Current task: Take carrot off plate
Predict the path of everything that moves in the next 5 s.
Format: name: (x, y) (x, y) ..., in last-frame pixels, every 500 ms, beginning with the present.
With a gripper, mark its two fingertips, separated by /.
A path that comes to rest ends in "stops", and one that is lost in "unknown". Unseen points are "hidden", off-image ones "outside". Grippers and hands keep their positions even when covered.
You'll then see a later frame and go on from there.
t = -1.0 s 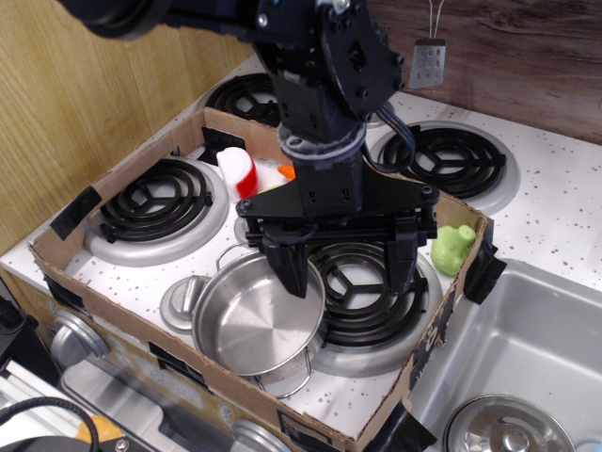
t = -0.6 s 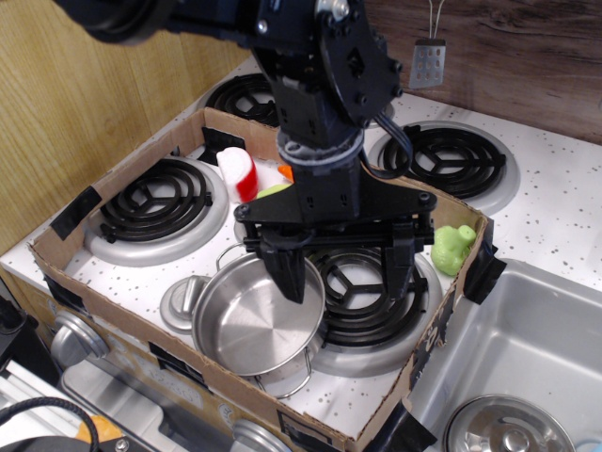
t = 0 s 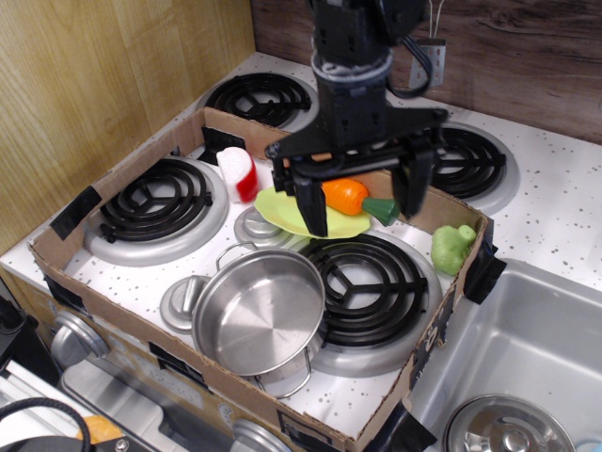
orange toy carrot with green stem: (342, 194) (342, 194) (342, 194) (341, 194) (340, 195) (340, 197) (335, 199) (335, 153) (277, 143) (211, 145) (198, 169)
black robot gripper: (319, 234)/(410, 217) (325, 226)/(396, 196) (332, 217)/(381, 176) (320, 220)/(362, 181) (311, 221)/(349, 185) (313, 222)/(349, 189) (320, 217)/(347, 196) (318, 173)/(349, 152) (258, 167)/(292, 144) (198, 171)/(228, 149) (188, 198)/(213, 173)

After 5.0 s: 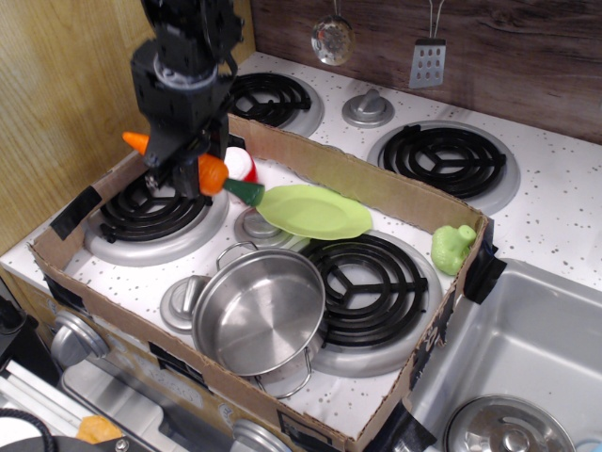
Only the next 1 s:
orange toy carrot with green stem: (198, 169) (201, 186) (205, 202)
black robot gripper: (188, 198)/(213, 173) (185, 212)/(216, 183) (182, 227)/(220, 193)

